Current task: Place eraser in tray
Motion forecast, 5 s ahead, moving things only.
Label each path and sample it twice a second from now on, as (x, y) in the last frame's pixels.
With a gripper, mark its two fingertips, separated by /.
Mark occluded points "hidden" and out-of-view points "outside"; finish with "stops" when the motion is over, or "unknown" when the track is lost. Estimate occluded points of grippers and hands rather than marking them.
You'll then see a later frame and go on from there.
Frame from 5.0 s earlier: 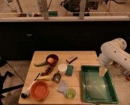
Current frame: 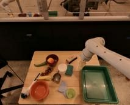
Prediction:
robot's right gripper: (80, 69)/(80, 57) (78, 68)/(79, 57) (78, 67)/(79, 59) (79, 66)/(79, 64) (79, 65)/(79, 60) (80, 64)/(79, 52) (79, 62)/(77, 49) (80, 60)/(76, 48) (79, 59)/(74, 49) (78, 60)/(72, 50) (79, 61)/(72, 51)

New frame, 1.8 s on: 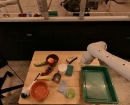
robot's right gripper: (79, 66)/(79, 64) (79, 64)/(79, 55) (79, 63)/(77, 50) (80, 60)/(76, 48) (80, 59)/(75, 48) (78, 60)/(72, 50) (79, 61)/(72, 51) (78, 61)/(72, 51) (78, 60)/(72, 50) (78, 60)/(72, 50) (78, 61)/(73, 52)

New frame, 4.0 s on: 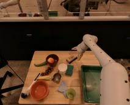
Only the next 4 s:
robot's right gripper: (78, 60)/(72, 50) (78, 60)/(72, 50) (78, 61)/(73, 52) (77, 62)/(71, 54) (77, 63)/(71, 54) (75, 62)/(71, 57) (73, 61)/(73, 60) stops

